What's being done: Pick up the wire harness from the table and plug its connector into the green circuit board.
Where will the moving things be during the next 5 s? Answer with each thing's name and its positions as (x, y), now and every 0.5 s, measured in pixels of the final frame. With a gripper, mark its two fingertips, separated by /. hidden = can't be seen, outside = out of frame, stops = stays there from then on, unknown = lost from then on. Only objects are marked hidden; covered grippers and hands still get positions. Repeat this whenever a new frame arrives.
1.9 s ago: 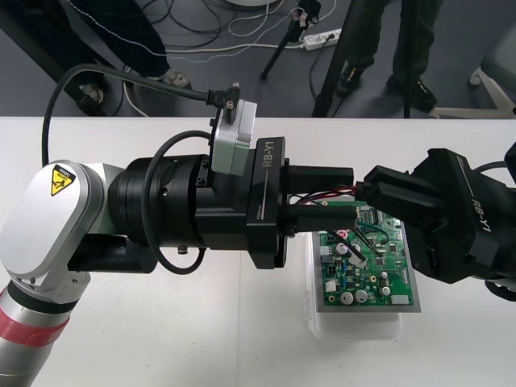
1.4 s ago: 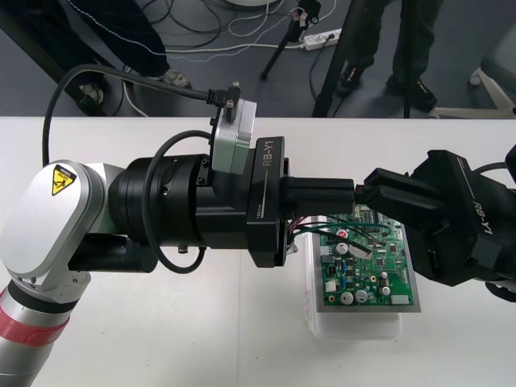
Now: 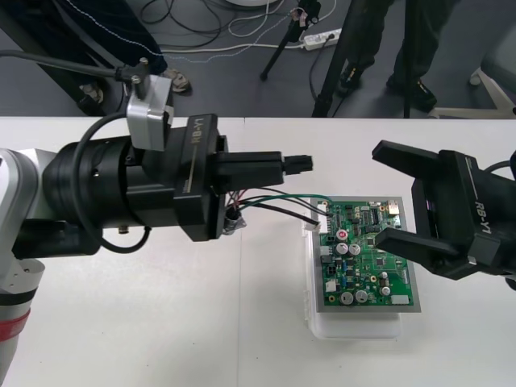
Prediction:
multicolored wire harness: (272, 202) (239, 219) (213, 237) (218, 252) (224, 267) (235, 269) (251, 264) (265, 263) (270, 261) (275, 258) (279, 259)
robot's left gripper: (276, 176)/(276, 174) (221, 198)/(222, 196) (204, 226)/(205, 224) (211, 257)/(212, 256) (220, 273)/(220, 271) (240, 269)/(240, 267) (260, 265)/(260, 264) (274, 266)/(274, 264) (279, 262)/(279, 260) (285, 260)/(285, 258) (294, 261)/(294, 259)
robot's right gripper: (378, 231)/(374, 155) (385, 273)/(383, 203) (435, 310)/(422, 245) (477, 301)/(460, 240) (485, 283)/(473, 227) (465, 271)/(456, 217) (442, 273)/(435, 221) (427, 270)/(422, 218) (413, 275)/(409, 225) (409, 277)/(404, 227) (408, 276)/(402, 226)

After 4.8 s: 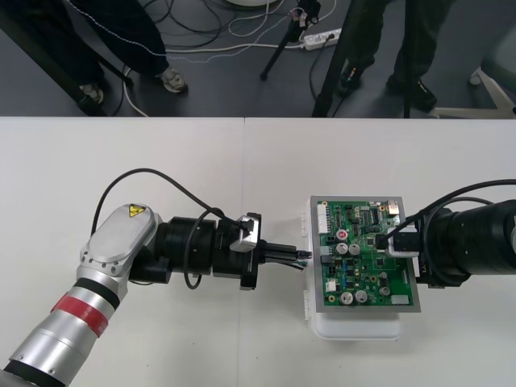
robot's left gripper: (290, 261)/(290, 259) (298, 264)/(298, 263) stops

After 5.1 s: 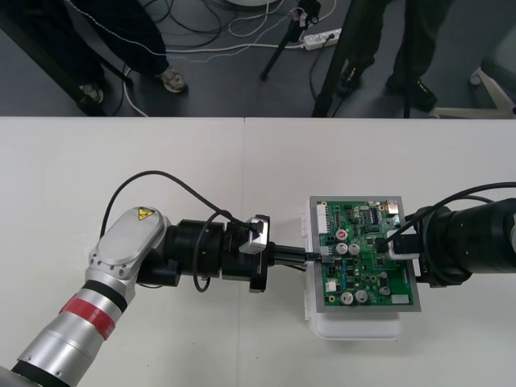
multicolored wire harness: (285, 259) (276, 260) (258, 263) (255, 263) (252, 263) (248, 264) (257, 265) (266, 266) (272, 266) (272, 261) (275, 260)
robot's left gripper: (299, 263)/(299, 261) (290, 262)/(290, 260) (268, 266)/(268, 264) (255, 268)/(255, 267) (247, 268)/(247, 267) (255, 267)/(255, 266) (269, 271)/(269, 269) (278, 272)/(279, 270) (283, 270)/(283, 269) (284, 264)/(285, 262) (291, 260)/(291, 259)

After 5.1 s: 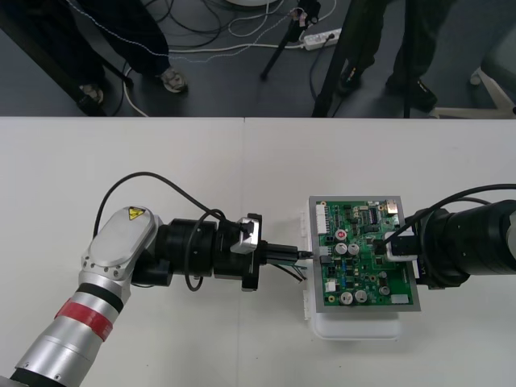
robot's left gripper: (291, 261)/(291, 259) (296, 265)/(297, 264) (299, 267)/(299, 265) (300, 265)/(300, 263) (302, 266)/(302, 264) (304, 267)/(304, 265) (307, 266)/(307, 265) (307, 267)/(307, 265) (302, 277)/(302, 250) (246, 268)/(244, 215) (178, 266)/(177, 212)
robot's right gripper: (408, 278)/(400, 228) (408, 278)/(400, 228) (408, 278)/(401, 228) (408, 278)/(401, 228) (408, 279)/(401, 228) (408, 279)/(401, 228) (409, 280)/(401, 229) (409, 280)/(401, 230) (409, 281)/(402, 231) (410, 281)/(402, 231) (423, 276)/(417, 225)

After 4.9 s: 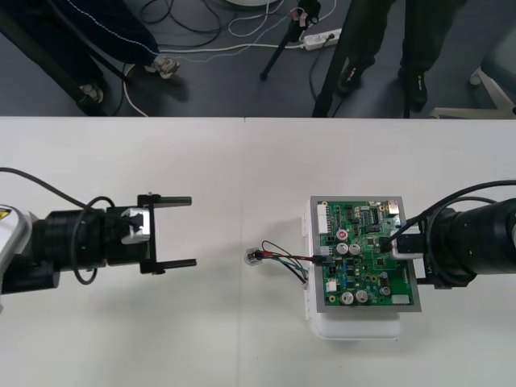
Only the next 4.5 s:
robot's left gripper: (191, 262)/(188, 209) (129, 283)/(132, 226) (66, 283)/(75, 222) (32, 287)/(49, 223) (26, 295)/(47, 228) (22, 303)/(48, 235) stops
robot's right gripper: (415, 278)/(408, 228) (473, 280)/(469, 227) (488, 275)/(490, 219) outside/(510, 208) outside outside outside outside outside outside

